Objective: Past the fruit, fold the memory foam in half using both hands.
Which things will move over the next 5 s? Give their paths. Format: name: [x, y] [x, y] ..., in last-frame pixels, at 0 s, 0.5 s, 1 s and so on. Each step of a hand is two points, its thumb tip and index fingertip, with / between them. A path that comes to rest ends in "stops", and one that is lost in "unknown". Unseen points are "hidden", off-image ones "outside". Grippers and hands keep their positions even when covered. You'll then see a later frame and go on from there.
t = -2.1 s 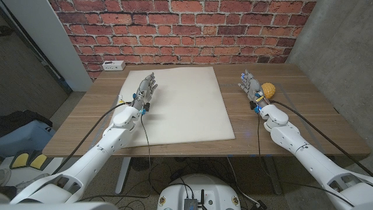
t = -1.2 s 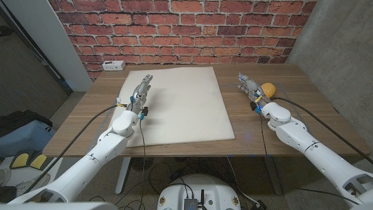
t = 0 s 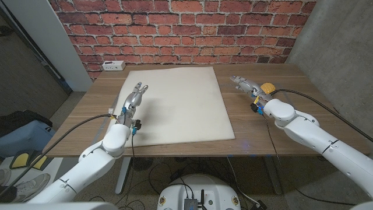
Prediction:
left robot hand: [147, 86]/[140, 83] [144, 91]/[136, 87] [142, 97]/[132, 92] [140, 102]/[129, 95] [140, 107]/[128, 100] [142, 114]/[128, 103] [144, 120]/[129, 105] [144, 126]/[131, 109] [143, 133]/[134, 116] [143, 139]/[136, 122] [140, 137]/[133, 122]
right robot hand: [235, 88]/[231, 78] [229, 88]/[229, 81] [223, 88]/[227, 84] [220, 93]/[224, 88] [215, 99]/[220, 93] [213, 106]/[218, 98] [211, 113]/[217, 103] [211, 120]/[216, 106] [214, 126]/[217, 109] [216, 132]/[217, 111] [218, 134]/[218, 114]

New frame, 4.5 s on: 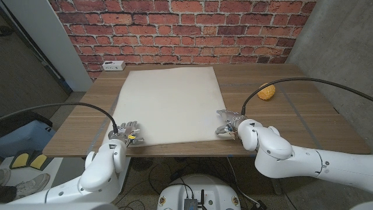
white memory foam sheet: [171, 103] [167, 104] [163, 106] [162, 106] [162, 106] [162, 107] [162, 107] [162, 107] [162, 106] [165, 105] [166, 104]
left robot hand: [143, 139]/[136, 122] [140, 137]/[133, 122] [136, 136]/[130, 121] [135, 133]/[129, 119] [135, 131]/[129, 114] [136, 129]/[131, 112] [137, 128]/[133, 110] [144, 129]/[137, 110] [150, 130]/[140, 111] [153, 133]/[143, 111] [157, 135]/[148, 113]
right robot hand: [216, 132]/[217, 111] [218, 134]/[218, 114] [219, 135]/[219, 117] [220, 134]/[218, 116] [221, 132]/[216, 113] [219, 130]/[214, 117] [217, 127]/[213, 119] [217, 121]/[214, 113] [217, 114]/[216, 107] [220, 107]/[221, 100] [222, 101]/[223, 94]

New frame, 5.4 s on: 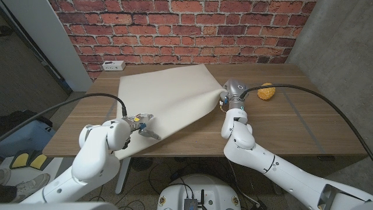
white memory foam sheet: [167, 102] [172, 96] [172, 95] [173, 94] [172, 94] [173, 94] [178, 95] [183, 95] [189, 96] [192, 100] [194, 104]
left robot hand: [160, 138]/[152, 116] [146, 138]/[149, 120] [153, 130]/[143, 108] [163, 134]/[154, 112] [149, 141]/[150, 121] [136, 135]/[133, 126] [137, 127]/[134, 118] [137, 119]/[135, 111] [137, 111]/[135, 103] [138, 113]/[138, 104] [139, 115]/[140, 104]
right robot hand: [221, 95]/[224, 88] [223, 90]/[226, 83] [223, 88]/[227, 80] [223, 86]/[226, 79] [223, 86]/[226, 79] [224, 86]/[227, 80] [231, 92]/[234, 85] [238, 98]/[241, 91] [245, 104]/[249, 96] [250, 109]/[253, 102] [254, 113]/[257, 105]

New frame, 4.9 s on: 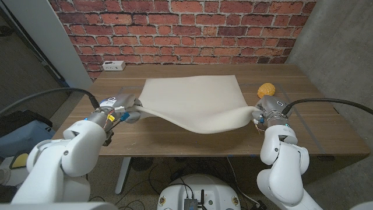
white memory foam sheet: [194, 104] [192, 104] [189, 104] [186, 104] [183, 98] [181, 94] [179, 93] [177, 92] [180, 92] [188, 95] [191, 97]
left robot hand: [139, 115]/[140, 104] [139, 114]/[139, 102] [138, 112]/[138, 101] [138, 111]/[137, 99] [132, 102]/[129, 92] [130, 99]/[126, 91] [127, 98]/[122, 91] [127, 99]/[120, 91] [131, 103]/[125, 91] [143, 107]/[138, 93] [146, 106]/[140, 93]
right robot hand: [254, 114]/[256, 106] [254, 110]/[257, 102] [254, 106]/[258, 98] [254, 101]/[259, 93] [248, 92]/[254, 85] [246, 81]/[251, 74] [241, 75]/[245, 68] [238, 73]/[242, 66] [241, 80]/[245, 72] [252, 92]/[256, 85] [259, 94]/[263, 86]

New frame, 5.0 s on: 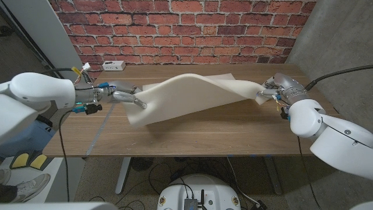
white memory foam sheet: [191, 97] [188, 93] [185, 87] [184, 81] [185, 79] [186, 78] [185, 73] [184, 70] [183, 68] [181, 67] [181, 64]
left robot hand: [146, 106]/[140, 93] [145, 98]/[140, 87] [145, 89]/[139, 80] [145, 85]/[140, 76] [144, 82]/[138, 74] [142, 79]/[136, 72] [140, 77]/[134, 70] [138, 75]/[133, 67] [137, 71]/[132, 64] [136, 68]/[131, 61] [136, 65]/[131, 58]
right robot hand: [259, 94]/[263, 86] [250, 87]/[255, 79] [242, 80]/[245, 70] [240, 63]/[243, 55] [239, 54]/[243, 49] [237, 46]/[243, 42] [237, 43]/[250, 32] [237, 51]/[242, 39] [225, 61]/[225, 54] [213, 73]/[212, 67] [205, 76]/[202, 69]

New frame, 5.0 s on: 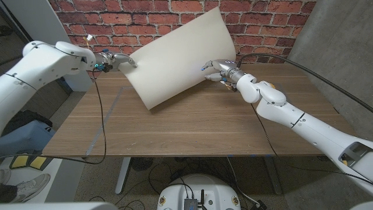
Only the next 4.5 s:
white memory foam sheet: [181, 64] [180, 64] [179, 65] [178, 69] [178, 74] [182, 81] [184, 83] stops
left robot hand: [136, 65]/[131, 58] [135, 68]/[129, 59] [134, 68]/[129, 59] [134, 67]/[128, 58] [134, 58]/[126, 51] [136, 50]/[126, 41] [151, 60]/[142, 47] [162, 77]/[154, 62] [166, 88]/[163, 72] [166, 94]/[166, 78]
right robot hand: [205, 76]/[202, 69] [195, 78]/[192, 67] [186, 73]/[184, 65] [180, 77]/[179, 71] [179, 83]/[178, 76] [180, 86]/[179, 82] [180, 87]/[180, 84] stops

